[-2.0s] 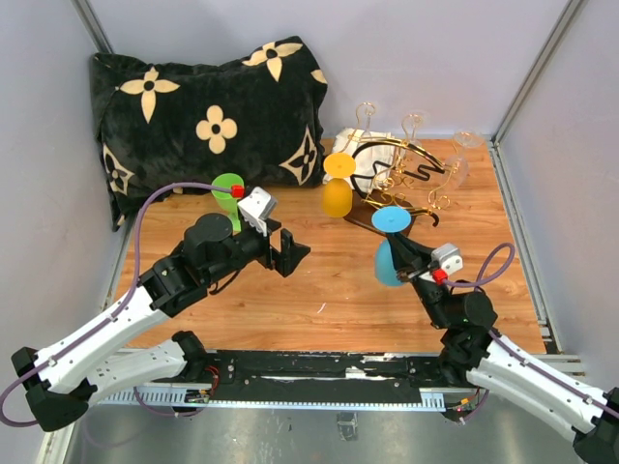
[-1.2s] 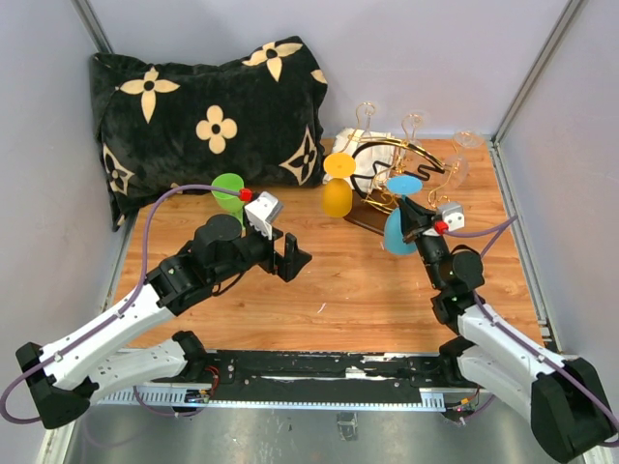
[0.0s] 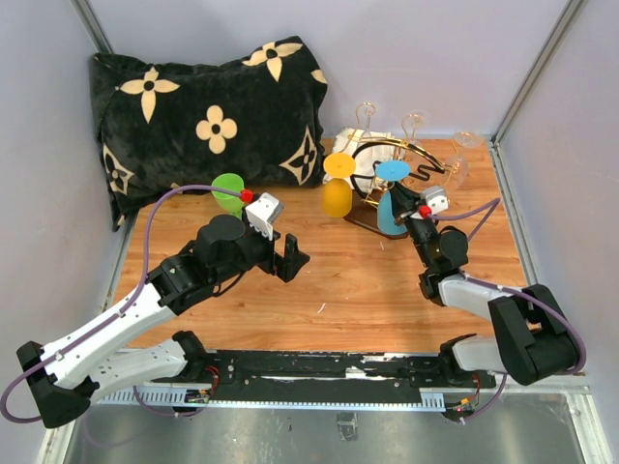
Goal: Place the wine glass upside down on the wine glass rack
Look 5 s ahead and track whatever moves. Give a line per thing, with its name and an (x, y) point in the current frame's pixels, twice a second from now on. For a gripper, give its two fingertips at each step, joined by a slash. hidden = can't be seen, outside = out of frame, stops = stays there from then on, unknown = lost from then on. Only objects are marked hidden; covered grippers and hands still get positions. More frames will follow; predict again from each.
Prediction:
robot's left gripper: (281, 236)/(309, 256) (277, 234)/(307, 253) (269, 232)/(301, 245) (270, 238)/(303, 247) (268, 238)/(302, 243) (273, 231)/(306, 239) (264, 216)/(300, 223) (249, 209)/(287, 215) (198, 203)/(236, 198) (211, 211)/(245, 208) (211, 210)/(244, 206)
robot's right gripper: (389, 182)/(392, 181) (380, 183)/(382, 182) (374, 186)/(376, 184) (381, 191)/(383, 189) (388, 190)/(391, 189) (384, 193)/(396, 188) (388, 208)/(412, 197) (408, 231)/(438, 223) (472, 233)/(511, 235) (477, 235)/(518, 238) (464, 234)/(503, 235)

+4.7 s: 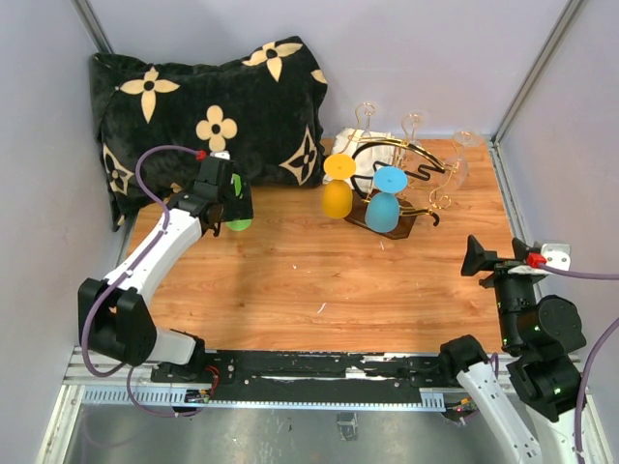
green wine glass: (230, 199) (233, 197) (235, 195) (237, 197) (251, 205) (269, 225) (283, 240) (290, 241) (294, 240) (299, 240) (302, 240)
robot's left gripper: (211, 214)/(245, 210) (215, 198)/(248, 193) (217, 190)/(249, 186) (220, 189)/(248, 186) (233, 202)/(261, 202) (242, 217)/(270, 220) (261, 238)/(286, 242) (269, 236)/(293, 241) (275, 234)/(297, 241) (278, 234)/(299, 242) (277, 232)/(302, 243)
robot's right gripper: (471, 234)/(511, 236) (461, 234)/(500, 234) (458, 236)/(496, 235) (451, 238)/(488, 235) (403, 247)/(430, 234) (365, 261)/(386, 246) (347, 262)/(368, 258) (334, 258)/(349, 258) (327, 255)/(337, 257) (328, 253)/(332, 254) (328, 251)/(329, 251)

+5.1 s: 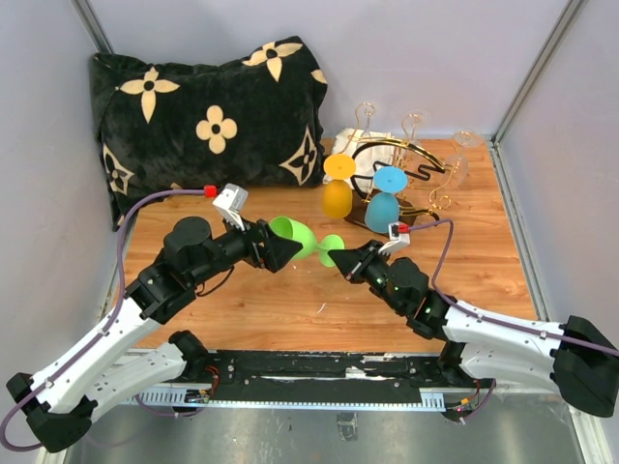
green wine glass: (303, 241) (320, 247) (318, 292) (317, 302) (316, 310) (314, 322) (309, 327) (306, 331) (309, 321) (315, 301) (312, 283)
robot's left gripper: (276, 232)/(302, 244) (263, 221)/(290, 236) (251, 221)/(281, 238) (257, 223)/(285, 248) (272, 227)/(287, 260) (292, 250)/(295, 280) (305, 267)/(303, 292) (312, 280)/(311, 292) (311, 285)/(311, 285) (298, 262)/(298, 262) (292, 248)/(292, 248)
robot's right gripper: (331, 251)/(331, 251) (357, 248)/(358, 248) (353, 261)/(354, 261) (341, 266)/(342, 265) (332, 273)/(332, 272) (328, 281)/(329, 280) (322, 284)/(322, 283) (317, 287)/(317, 285) (317, 289)/(317, 281) (332, 275)/(342, 247) (334, 262)/(352, 243)

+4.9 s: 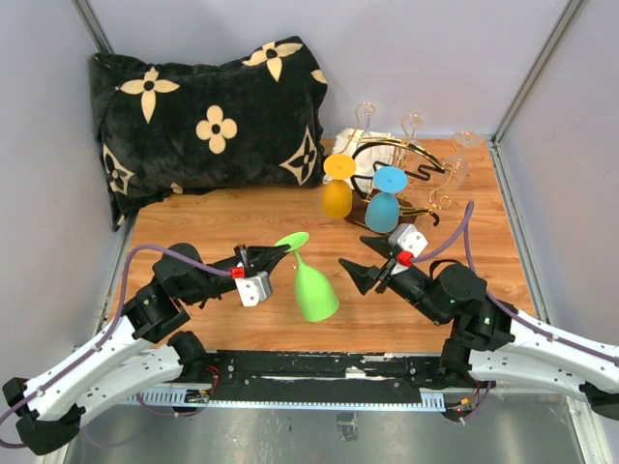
green wine glass: (311, 283) (313, 283) (312, 284) (311, 284) (308, 275) (315, 268) (321, 266) (329, 265) stops
robot's left gripper: (291, 248)/(291, 249) (295, 248)/(295, 249) (295, 250)/(295, 251) (293, 252)/(293, 252) (288, 240)/(292, 256) (279, 231)/(291, 263) (271, 212)/(292, 243) (279, 204)/(308, 226) (267, 205)/(299, 211) (260, 225)/(294, 224) (272, 220)/(299, 227)
robot's right gripper: (338, 259)/(356, 238) (303, 274)/(318, 260) (299, 268)/(306, 261) (297, 263)/(300, 260) (301, 260)/(304, 258) (311, 254)/(314, 251) (315, 264)/(318, 260) (324, 262)/(327, 258) (326, 262)/(329, 258) (326, 262)/(329, 259) (322, 265)/(325, 261)

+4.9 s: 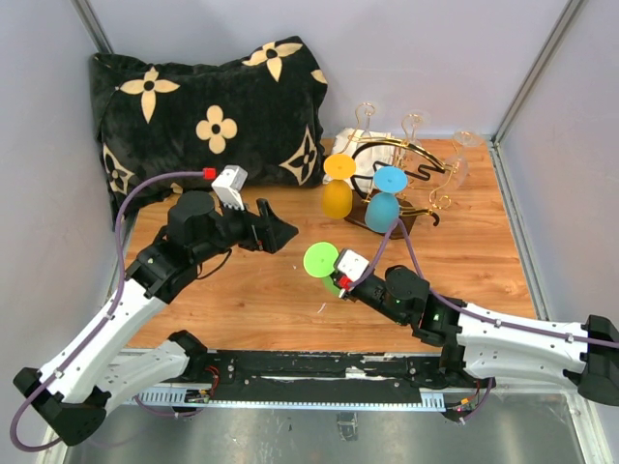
green wine glass: (328, 268) (329, 263) (329, 261) (334, 266) (344, 268) (381, 261) (427, 247) (446, 234) (455, 222) (446, 213) (438, 210)
robot's left gripper: (270, 222)/(297, 228) (284, 234)/(307, 245) (286, 237)/(309, 249) (281, 237)/(306, 246) (280, 226)/(304, 237) (278, 224)/(303, 235) (280, 224)/(305, 235) (279, 224)/(305, 236) stops
robot's right gripper: (323, 265)/(325, 262) (323, 259)/(326, 255) (322, 257)/(325, 253) (323, 257)/(325, 253) (328, 256)/(330, 253) (378, 246)/(381, 244) (428, 233)/(432, 232) (463, 218)/(466, 219) (459, 205)/(463, 205) (451, 197)/(454, 196) (441, 193)/(444, 192)

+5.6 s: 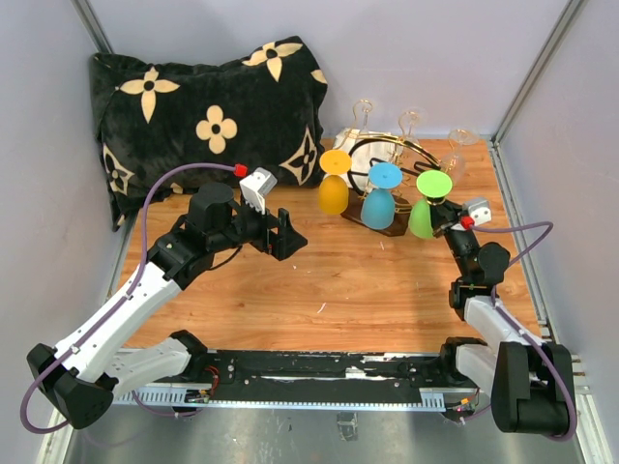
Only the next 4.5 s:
green wine glass: (427, 206) (421, 212) (422, 220) (429, 232) (433, 230) (433, 223) stops
robot's left gripper: (281, 224)/(307, 240) (281, 226)/(307, 242) (282, 226)/(307, 242) (282, 227)/(307, 242) (283, 229)/(308, 244) (282, 229)/(307, 244) (272, 222)/(300, 235) (255, 216)/(287, 226) (219, 213)/(256, 216) (198, 222)/(236, 219)
robot's right gripper: (429, 193)/(432, 192) (422, 200)/(424, 199) (422, 207)/(425, 206) (428, 212)/(431, 211) (439, 213)/(441, 212) (439, 211)/(448, 209) (434, 215)/(463, 212) (440, 235)/(478, 237) (447, 237)/(492, 230) (440, 244)/(486, 227)

